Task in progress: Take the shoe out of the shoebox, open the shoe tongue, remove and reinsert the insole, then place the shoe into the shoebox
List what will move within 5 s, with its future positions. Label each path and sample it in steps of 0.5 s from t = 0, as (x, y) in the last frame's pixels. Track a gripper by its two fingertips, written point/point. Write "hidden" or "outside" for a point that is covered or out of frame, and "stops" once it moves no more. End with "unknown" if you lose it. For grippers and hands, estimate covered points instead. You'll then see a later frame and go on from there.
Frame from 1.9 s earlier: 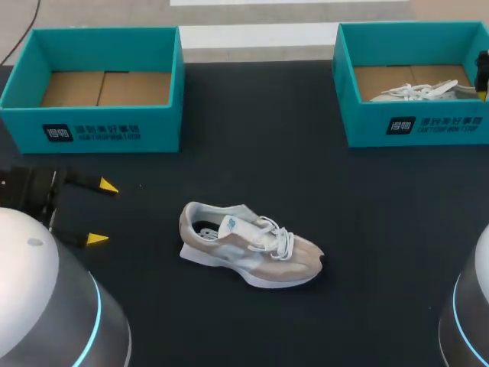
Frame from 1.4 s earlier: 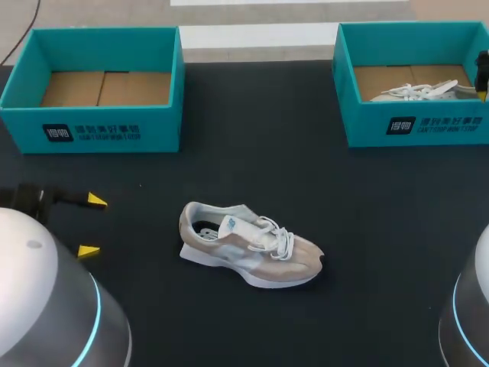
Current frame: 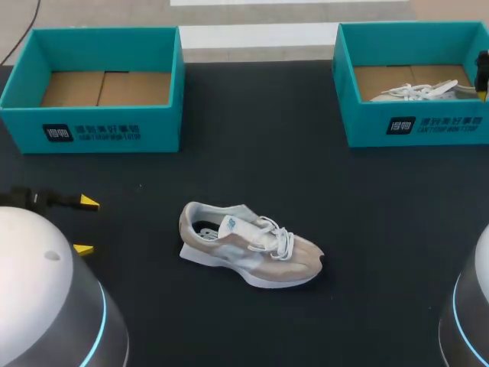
robot's left gripper: (99, 212)/(93, 249) (98, 212)/(93, 249) (104, 208)/(96, 244) (113, 194)/(102, 228) (127, 193)/(111, 225) (133, 192)/(119, 225) (153, 197)/(138, 229) (177, 203)/(160, 233) (186, 211)/(170, 241) (197, 216)/(180, 245) (203, 219)/(187, 248)

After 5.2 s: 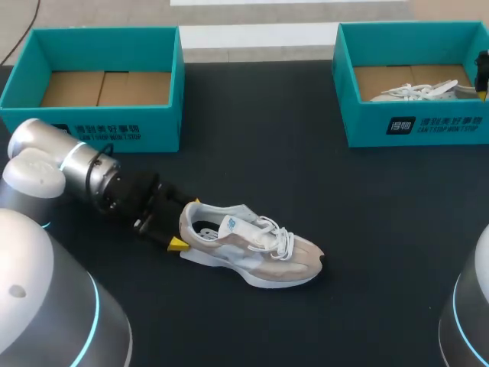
beige and white sneaker: (250, 247) (250, 247) (250, 245) (247, 235) (253, 232) stops
black insole with white logo: (246, 247) (246, 247) (247, 245) (244, 236) (250, 233) stops
robot's left gripper: (205, 220)/(189, 249) (212, 226)/(196, 254) (213, 228)/(197, 254) (204, 220)/(196, 248) (210, 224)/(206, 252) stops
robot's right gripper: (484, 103)/outside (484, 103)/outside (484, 103)/outside (484, 103)/outside (484, 103)/outside (484, 103)/outside (484, 103)/outside (454, 118)/outside (436, 137)/(481, 138) (410, 147)/(454, 152) (360, 176)/(406, 180)

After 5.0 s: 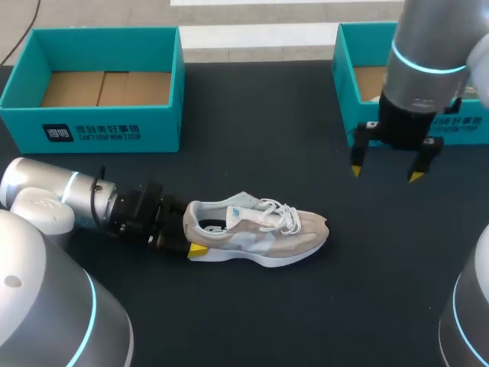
robot's right gripper: (360, 176)/(406, 180) (335, 177)/(380, 182) (300, 202)/(347, 209) (256, 219)/(302, 227) (226, 232)/(272, 239) (211, 223)/(256, 225) (207, 215)/(250, 212) (217, 218)/(259, 210) (217, 216)/(258, 206) (221, 222)/(260, 211) (232, 224)/(269, 214)

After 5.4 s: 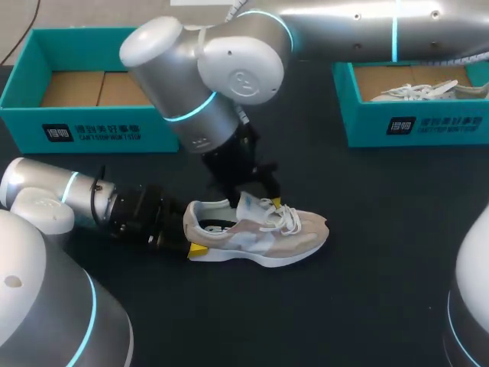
robot's right gripper: (251, 216)/(277, 210) (263, 222)/(265, 222) (283, 207)/(284, 206) (309, 216)/(310, 216) (314, 225)/(340, 224) (313, 219)/(354, 217) (324, 222)/(366, 221) (310, 210)/(352, 210) (272, 188)/(315, 185) (227, 206)/(271, 193) (218, 221)/(231, 208)

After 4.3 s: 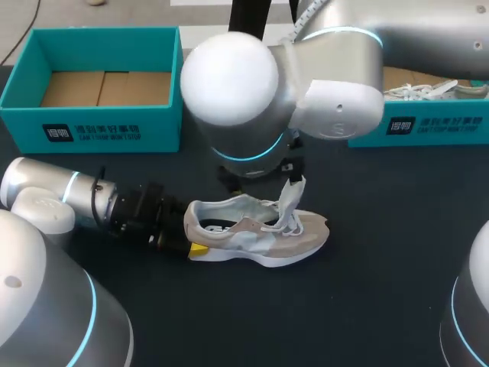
robot's right gripper: (244, 192)/(288, 185) (217, 219)/(244, 201) (226, 218)/(227, 218) (224, 223)/(224, 223) (226, 220)/(226, 220) (231, 215)/(231, 215) (231, 214)/(231, 214) (231, 221)/(231, 221) (241, 226)/(241, 226) (239, 229)/(240, 226) (241, 228)/(243, 221)

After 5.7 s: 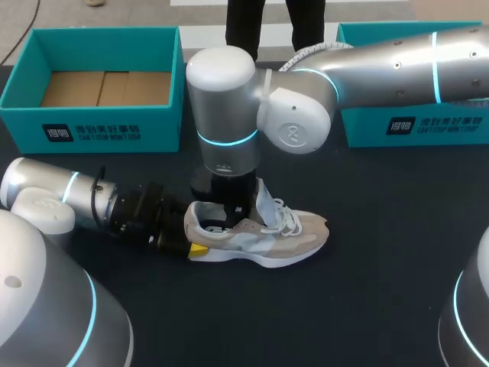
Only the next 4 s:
black insole with white logo: (251, 233) (251, 232) (254, 221) (254, 215) (245, 213) (233, 211) (223, 210) stops
robot's right gripper: (241, 238)/(243, 231) (242, 234)/(243, 234) (248, 214)/(248, 213) (257, 208)/(257, 208) (243, 209)/(243, 209) (225, 208)/(225, 207) (219, 205)/(222, 198) (220, 204)/(233, 186) (212, 194)/(227, 181)

